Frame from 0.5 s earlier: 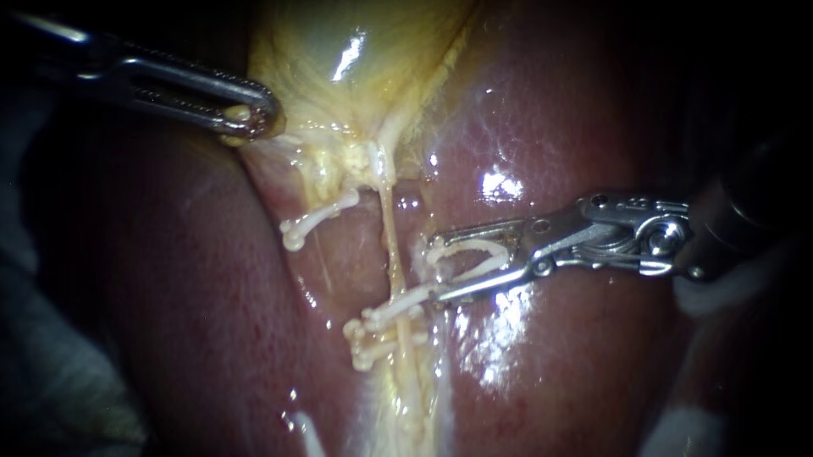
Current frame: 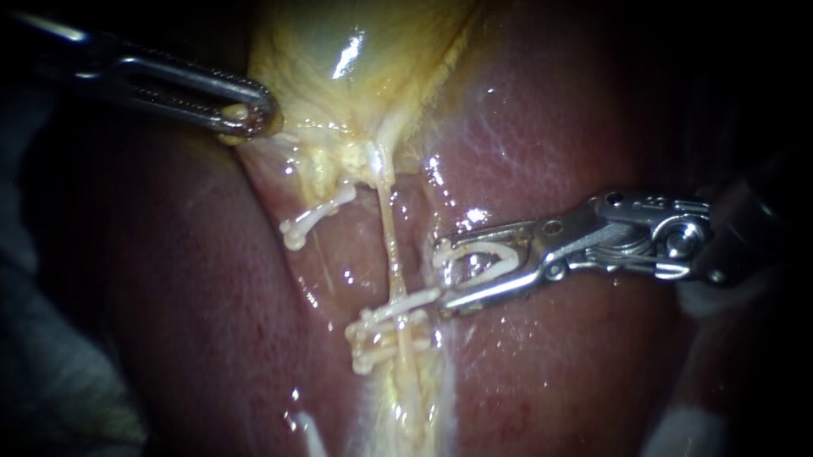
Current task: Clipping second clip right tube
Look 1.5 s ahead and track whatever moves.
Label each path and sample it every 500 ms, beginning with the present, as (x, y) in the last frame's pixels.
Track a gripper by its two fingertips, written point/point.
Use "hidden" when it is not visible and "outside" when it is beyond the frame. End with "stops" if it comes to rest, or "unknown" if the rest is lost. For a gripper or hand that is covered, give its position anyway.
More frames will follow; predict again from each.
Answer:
white surgical clip: (474, 269) (447, 263) (415, 268) (389, 287)
right gripper: (441, 245)/(442, 308) (416, 240)/(412, 294) (385, 246)/(376, 298) (355, 268)/(351, 320)

